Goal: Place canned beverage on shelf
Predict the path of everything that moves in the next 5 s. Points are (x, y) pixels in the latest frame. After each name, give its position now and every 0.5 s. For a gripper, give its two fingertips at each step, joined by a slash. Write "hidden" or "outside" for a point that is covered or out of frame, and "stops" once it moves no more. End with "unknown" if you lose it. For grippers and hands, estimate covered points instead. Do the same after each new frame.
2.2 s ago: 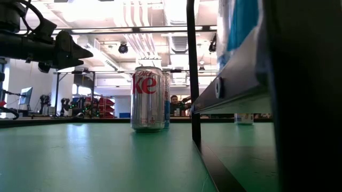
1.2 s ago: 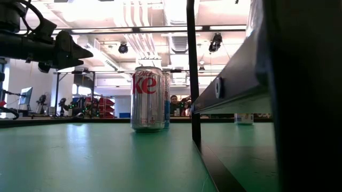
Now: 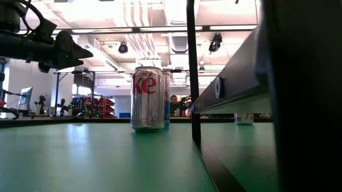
robot's right gripper: outside outside outside outside outside outside outside/(275, 10) (274, 35)/(304, 39) (260, 44)/(279, 48) (246, 55)/(262, 61) (238, 63)/(261, 67)

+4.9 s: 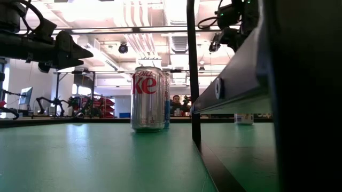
robot's right gripper: (241, 63)/(262, 66) (236, 64)/(261, 67) (236, 63)/(260, 67) (219, 48)/(243, 54) (222, 37)/(243, 47) (230, 34)/(244, 52) (256, 38)/(267, 58) (264, 51)/(272, 70) (264, 58)/(269, 77) stops

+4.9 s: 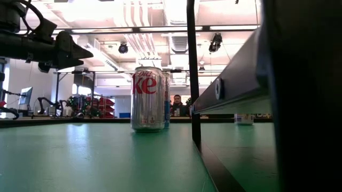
robot's left gripper: (83, 62)/(93, 56) (83, 57)/(91, 43) (88, 67)/(95, 50) (93, 68)/(103, 51) (93, 76)/(116, 62) (115, 72)/(139, 59) (130, 66)/(154, 55) (131, 60)/(159, 56) (130, 70)/(158, 69) (132, 79)/(162, 78) (132, 85)/(156, 85)

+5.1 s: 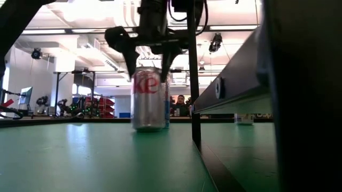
silver Diet Coke can: (149, 99) (171, 76) (181, 73) (196, 70) (217, 72) (231, 81) (235, 93) (239, 95) (238, 94) (232, 96) (237, 96)
robot's left gripper: (134, 82)/(160, 82) (154, 58)/(183, 55) (151, 54)/(181, 54) (181, 56)/(209, 49) (196, 57)/(221, 43) (215, 64)/(236, 51) (216, 79)/(236, 69) (215, 80)/(238, 71) (224, 77)/(248, 66) (207, 82)/(229, 74) (215, 80)/(238, 71)

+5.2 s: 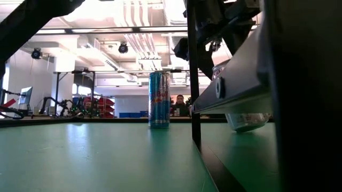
silver Diet Coke can: (239, 95) (227, 89) (209, 96) (213, 97) (218, 97) (219, 98) (223, 97) (227, 97) (236, 95) (244, 91) hidden
robot's left gripper: (218, 81)/(243, 71) (209, 75)/(231, 65) (190, 82)/(211, 77) (197, 83)/(221, 76) (198, 84)/(234, 74) (199, 82)/(236, 71) (200, 82)/(234, 72) (206, 80)/(229, 73) (218, 77)/(241, 68) (222, 74)/(246, 64) (233, 68)/(257, 58)

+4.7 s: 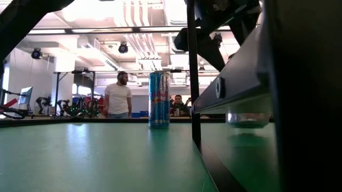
robot's left gripper: (227, 72)/(251, 62) (240, 64)/(264, 53) (258, 49)/(284, 37) (283, 48)/(314, 34) (301, 50)/(337, 35) (301, 54)/(336, 39) (307, 55)/outside (306, 58)/(339, 44) (307, 58)/(341, 45) (311, 66)/outside (308, 72)/(340, 61)

